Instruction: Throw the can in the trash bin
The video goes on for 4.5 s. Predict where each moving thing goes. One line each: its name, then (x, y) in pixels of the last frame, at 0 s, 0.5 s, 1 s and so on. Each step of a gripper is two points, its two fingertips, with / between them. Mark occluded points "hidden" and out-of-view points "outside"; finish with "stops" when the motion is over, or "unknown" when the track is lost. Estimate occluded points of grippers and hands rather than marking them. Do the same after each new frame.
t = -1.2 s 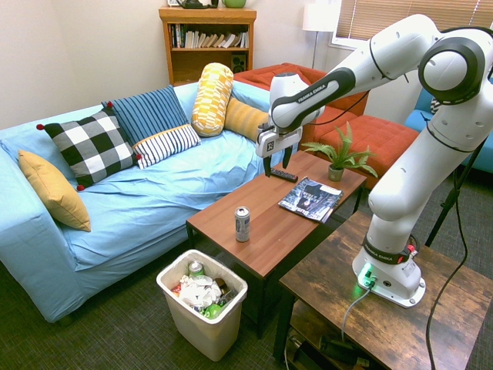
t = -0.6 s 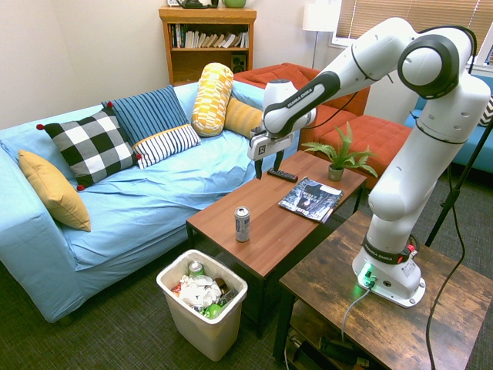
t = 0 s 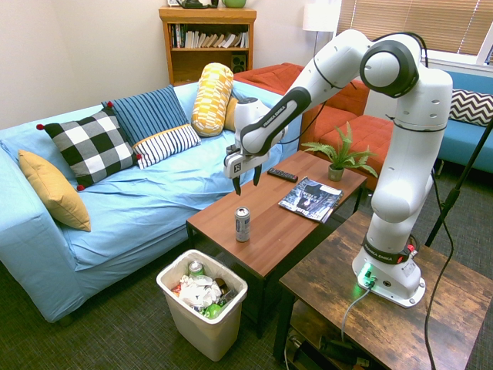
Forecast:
silver drink can: (243, 224) (243, 224) (243, 224) (243, 224) (243, 224) (232, 224) (221, 223) (210, 223) (201, 230) (196, 234)
robot gripper: (239, 195)/(256, 186) (237, 204)/(254, 194) (236, 214)/(252, 203) (235, 222)/(251, 210) (236, 226)/(252, 214) (226, 224)/(240, 214) (216, 223)/(229, 213) (206, 222)/(217, 212) (196, 230)/(208, 220) (191, 235)/(203, 224)

